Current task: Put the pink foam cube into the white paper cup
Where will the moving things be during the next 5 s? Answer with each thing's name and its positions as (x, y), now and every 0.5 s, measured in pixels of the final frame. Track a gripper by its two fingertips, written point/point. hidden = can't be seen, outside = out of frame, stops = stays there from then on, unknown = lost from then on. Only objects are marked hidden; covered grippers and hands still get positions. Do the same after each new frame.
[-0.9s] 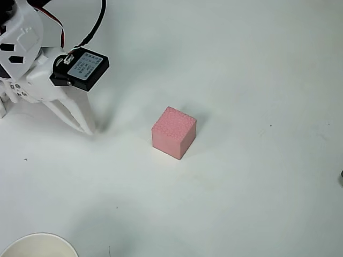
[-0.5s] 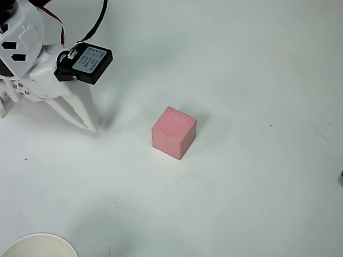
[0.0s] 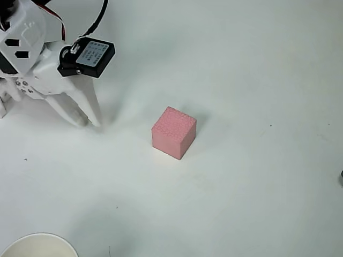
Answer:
pink foam cube: (174, 132) (174, 132) (174, 132) (174, 132) (174, 132) (174, 132) (165, 134) (150, 138) (136, 142) (110, 169) (74, 219)
gripper: (91, 134)/(99, 121) (99, 112)/(112, 85) (130, 122)/(147, 92) (183, 130)/(199, 96) (201, 134)/(218, 93) (197, 142)/(212, 102) (193, 148)/(203, 122) (181, 146)/(189, 128) (157, 146)/(167, 124) (135, 183)/(150, 159) (95, 246)/(114, 220)

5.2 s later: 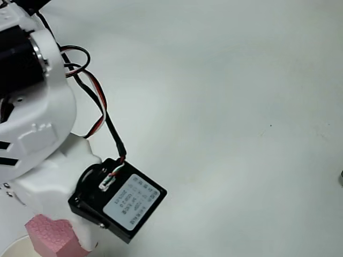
pink foam cube: (59, 241) (21, 252) hidden hidden hidden hidden hidden hidden hidden hidden hidden
gripper: outside/(106, 235) outside/(72, 255) outside/(92, 235) outside/(105, 226) (97, 146)/(97, 146) (83, 77)/(83, 77) (76, 106)/(76, 106) (83, 118)/(83, 118) (91, 136)/(91, 136) (90, 133)/(90, 133) (93, 130)/(93, 130)

